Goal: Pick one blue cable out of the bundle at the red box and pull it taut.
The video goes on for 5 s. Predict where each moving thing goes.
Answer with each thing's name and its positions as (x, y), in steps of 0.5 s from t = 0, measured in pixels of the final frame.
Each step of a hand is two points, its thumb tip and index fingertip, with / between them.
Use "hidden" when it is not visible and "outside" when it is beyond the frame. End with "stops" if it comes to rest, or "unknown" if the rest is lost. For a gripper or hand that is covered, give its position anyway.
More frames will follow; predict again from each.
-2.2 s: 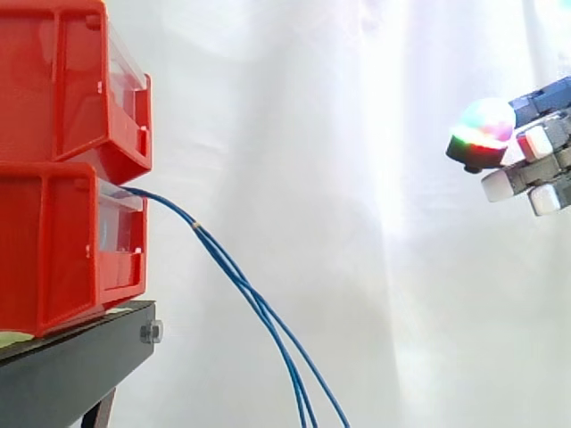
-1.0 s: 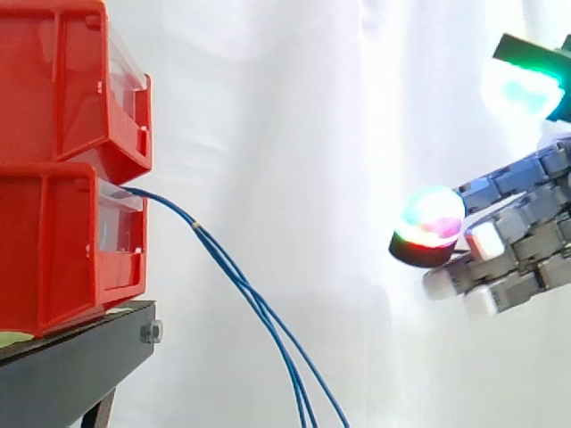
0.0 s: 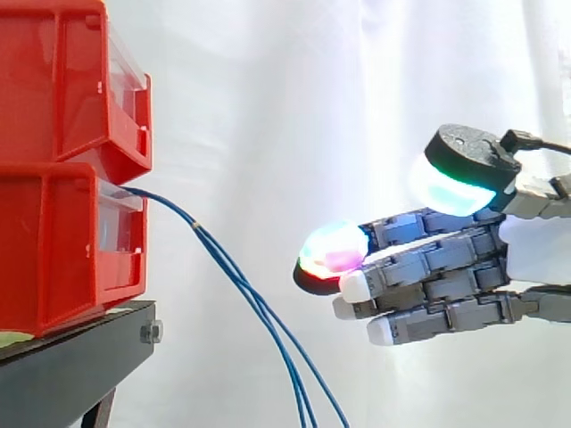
blue cable: (260, 296) (260, 296) (260, 296) (260, 296) (260, 296) (260, 295) (265, 287) (275, 280) (280, 276) (274, 279) (285, 279)
blue cable: (248, 288) (248, 288) (248, 288) (248, 288) (248, 288) (248, 287) (254, 280) (265, 274) (268, 271) (262, 272) (278, 271)
blue cable with yellow tag: (243, 290) (243, 290) (243, 290) (243, 290) (243, 290) (244, 289) (250, 281) (262, 274) (265, 272) (259, 273) (275, 271)
robot hand with glowing fingertips: (425, 180)/(315, 254) (324, 226)/(230, 294) (260, 258)/(176, 319) (254, 265)/(175, 319) (255, 261)/(185, 318) (250, 235)/(193, 297) (233, 222)/(186, 264) (228, 221)/(188, 253) (228, 216)/(191, 250) (232, 225)/(200, 257) (257, 235)/(231, 268)

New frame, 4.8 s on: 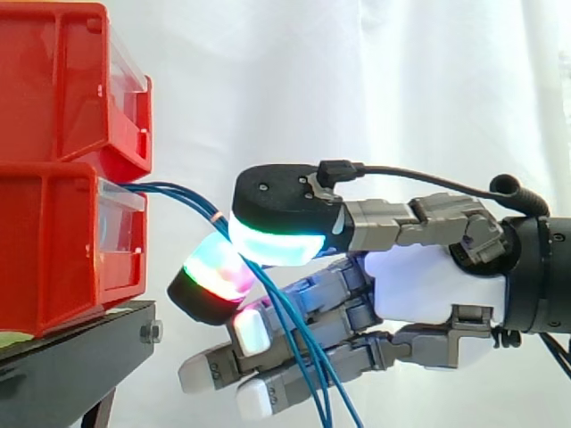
blue cable: (269, 284) (309, 271) (324, 261) (316, 256) (274, 263) (241, 279) (239, 282) (238, 283) (242, 282) (252, 279) (261, 276)
blue cable: (262, 276) (302, 264) (315, 252) (282, 262) (231, 282) (234, 284) (235, 284) (235, 284) (239, 283) (249, 280) (259, 276)
blue cable with yellow tag: (260, 276) (299, 263) (312, 251) (275, 261) (220, 281) (231, 284) (233, 285) (232, 285) (236, 283) (245, 277) (255, 271)
robot hand with glowing fingertips: (239, 237)/(211, 269) (285, 233)/(260, 267) (297, 221)/(273, 255) (310, 228)/(278, 246) (315, 233)/(281, 237) (302, 224)/(271, 266) (290, 237)/(247, 308) (265, 242)/(218, 307) (250, 244)/(203, 301) (249, 244)/(205, 285) (247, 244)/(207, 270)

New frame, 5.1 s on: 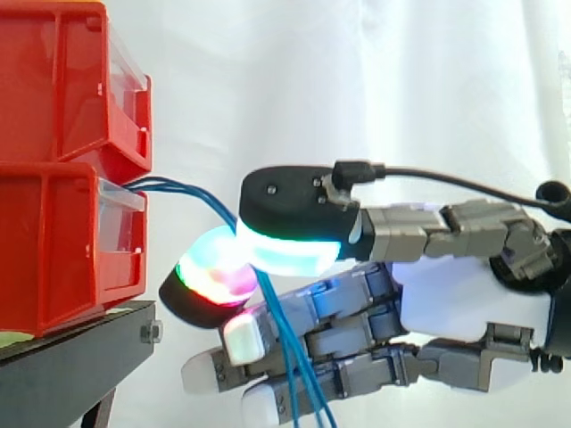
blue cable: (263, 276) (323, 248) (343, 240) (355, 236) (368, 239) (359, 231) (369, 232) (368, 230) (360, 225) (371, 230) (364, 227)
blue cable: (260, 276) (319, 246) (337, 235) (345, 226) (352, 225) (351, 222) (356, 218) stops
blue cable with yellow tag: (257, 269) (314, 239) (332, 229) (342, 222) (349, 221) (345, 217) (353, 216) (353, 215) (349, 218) (355, 216) (349, 212)
robot hand with glowing fingertips: (247, 244)/(208, 267) (303, 214)/(271, 238) (321, 197)/(287, 226) (330, 180)/(290, 218) (316, 177)/(294, 216) (322, 176)/(297, 212) (321, 163)/(298, 209) (319, 179)/(299, 206) (335, 221)/(298, 205) (325, 178)/(297, 205) (315, 167)/(298, 204)

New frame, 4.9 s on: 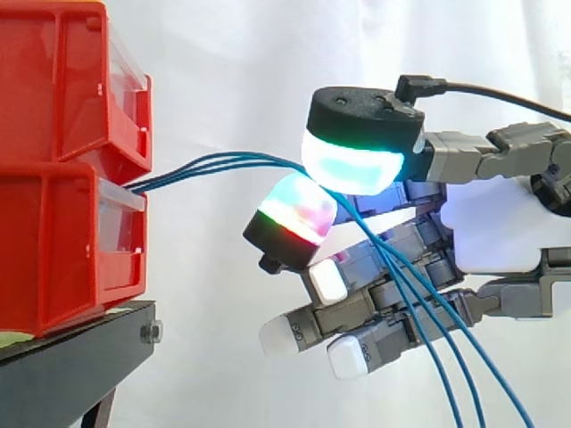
blue cable: (366, 228) (359, 222) (369, 229) (372, 226) (375, 223) (378, 219) (385, 223) (380, 224) (379, 224) (378, 223) (385, 225)
blue cable: (355, 216) (353, 219) (357, 217) (362, 215) (366, 213) (371, 211) stops
blue cable with yellow tag: (351, 212) (344, 211) (353, 215) (357, 212) (360, 208) (364, 205) (368, 207) (365, 209) (364, 209) (363, 209) (368, 212)
robot hand with glowing fingertips: (312, 161)/(298, 204) (326, 190)/(298, 203) (330, 159)/(296, 202) (327, 149)/(300, 200) (325, 139)/(304, 198) (322, 129)/(308, 196) (310, 140)/(308, 196) (315, 134)/(308, 200) (318, 144)/(309, 201) (320, 158)/(310, 201) (344, 160)/(310, 201)

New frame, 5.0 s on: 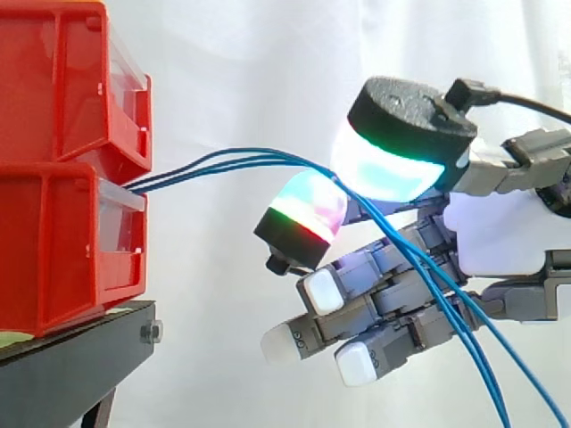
blue cable: (385, 225) (388, 225) (382, 218) (386, 225) (377, 224) (368, 223) (374, 224) (373, 224) (374, 223) (372, 223) (369, 226)
blue cable: (371, 212) (377, 211) (373, 213) (371, 215) (369, 220) (363, 223) (368, 221) (366, 223) (366, 223) (366, 222) (361, 225)
blue cable with yellow tag: (368, 212) (374, 210) (371, 213) (370, 215) (362, 214) (355, 213) (358, 215) (356, 217) (356, 219) (356, 220) (354, 225)
robot hand with glowing fingertips: (344, 160)/(310, 201) (315, 138)/(316, 201) (312, 147)/(316, 202) (313, 152)/(314, 204) (321, 164)/(316, 209) (338, 189)/(316, 210) (326, 157)/(316, 210) (324, 170)/(315, 210) (332, 168)/(316, 210) (318, 151)/(316, 211) (318, 166)/(317, 216)

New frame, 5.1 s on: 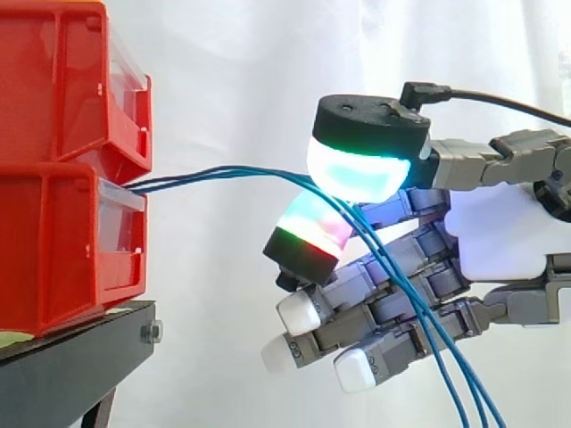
blue cable: (368, 226) (378, 220) stops
blue cable: (360, 226) (372, 218) (354, 223) (359, 216) (359, 216) (357, 216) (344, 224) (290, 253) (246, 276) (243, 276) (240, 276)
blue cable with yellow tag: (353, 226) (361, 214) (351, 229) (206, 285) (227, 286) (236, 286) (232, 287) (231, 287) (230, 287) (227, 288) (224, 289)
robot hand with glowing fingertips: (319, 169)/(318, 217) (328, 163)/(322, 208) (344, 207)/(319, 214) (349, 173)/(320, 214) (336, 161)/(320, 214) (334, 178)/(321, 212) (348, 185)/(318, 212) (337, 162)/(318, 213) (327, 145)/(318, 214) (323, 148)/(320, 212) (319, 150)/(321, 211)

